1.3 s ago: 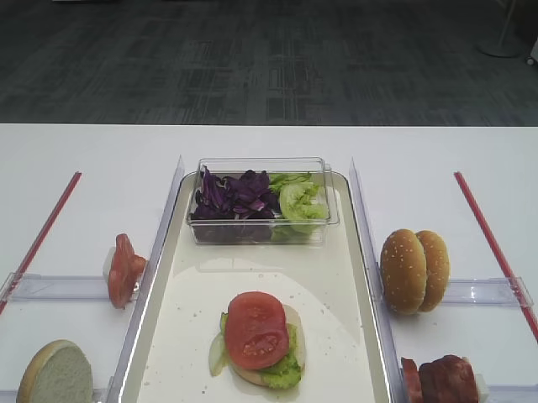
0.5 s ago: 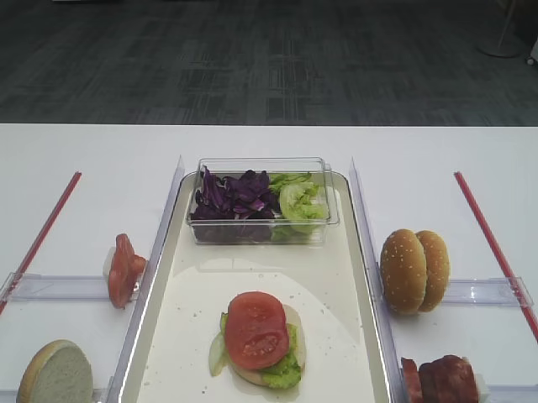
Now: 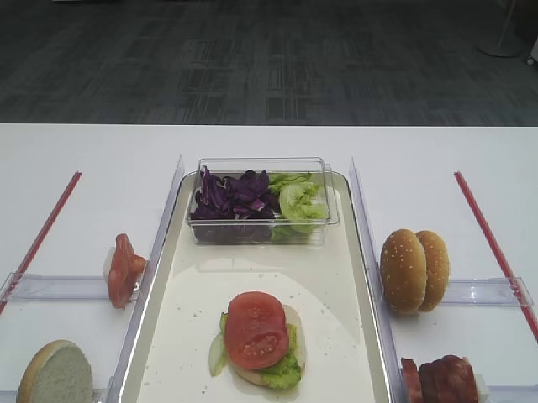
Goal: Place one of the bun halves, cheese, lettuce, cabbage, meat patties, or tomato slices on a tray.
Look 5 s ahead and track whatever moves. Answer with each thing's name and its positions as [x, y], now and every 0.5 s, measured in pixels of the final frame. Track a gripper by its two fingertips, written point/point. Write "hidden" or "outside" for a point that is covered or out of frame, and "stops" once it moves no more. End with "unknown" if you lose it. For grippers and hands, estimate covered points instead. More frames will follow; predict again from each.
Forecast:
robot's right gripper: outside outside outside outside outside outside outside outside [515, 394]/outside outside/[520, 394] [442, 393]/[492, 388]

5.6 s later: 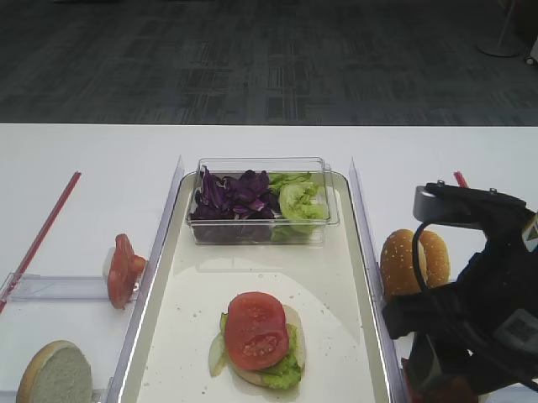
round pink meat slice: [413, 387] [413, 387] [413, 387] [414, 388] [418, 390] [421, 392] [425, 390] [429, 381] [426, 370] [409, 353] [371, 327]
robot's right gripper: [419, 385]/[467, 383] [384, 377]/[429, 372] [385, 382]/[429, 376] [387, 381]/[417, 377] [393, 385]/[419, 381] [407, 385]/[419, 383] [413, 376]/[423, 373] [419, 363]/[429, 361] [419, 359]/[428, 357] [392, 323]/[400, 322] [354, 304]/[361, 303]

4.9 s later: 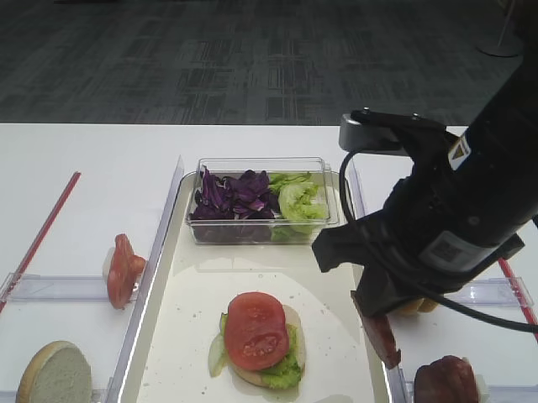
round pink meat slice: [377, 330] [354, 318] [331, 306] [308, 296] [276, 305] [250, 318] [245, 324] [249, 327] [253, 330] [256, 331] [259, 331]
robot's right gripper: [363, 306]/[370, 305] [339, 295]/[345, 295] [313, 310]/[319, 309] [307, 257]/[311, 258] [267, 260]/[271, 262] [247, 283]/[250, 285] [241, 298]/[244, 300] [255, 302]/[258, 304] [263, 295]/[267, 297] [254, 287]/[279, 296] [250, 281]/[281, 292]

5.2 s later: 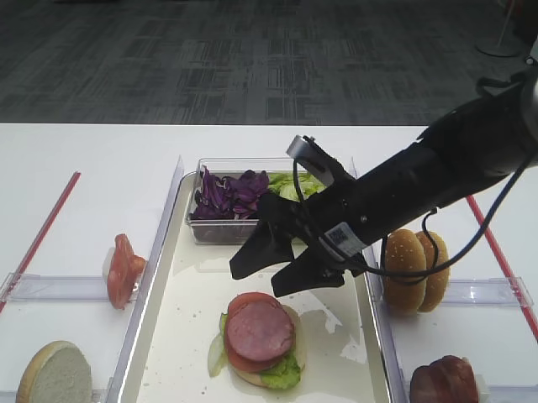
robot's right gripper: [238, 270]/[269, 283] [233, 269]/[264, 284] [251, 278]/[284, 290] [272, 263]/[308, 273] [336, 262]/[370, 261] [410, 250]/[446, 242] [428, 248]/[465, 237] [436, 246]/[473, 235] [458, 232]/[496, 225] [502, 206]/outside outside

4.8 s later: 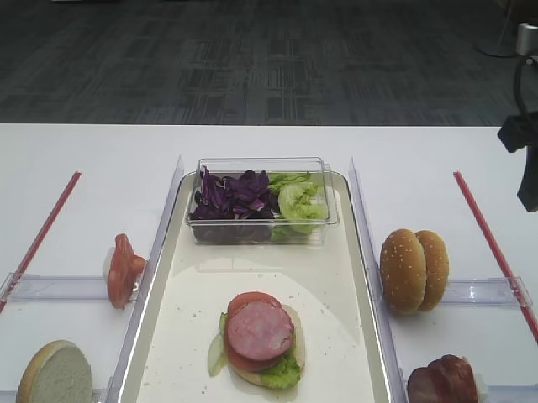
robot's right gripper: [530, 200]/outside outside outside outside outside outside outside stops

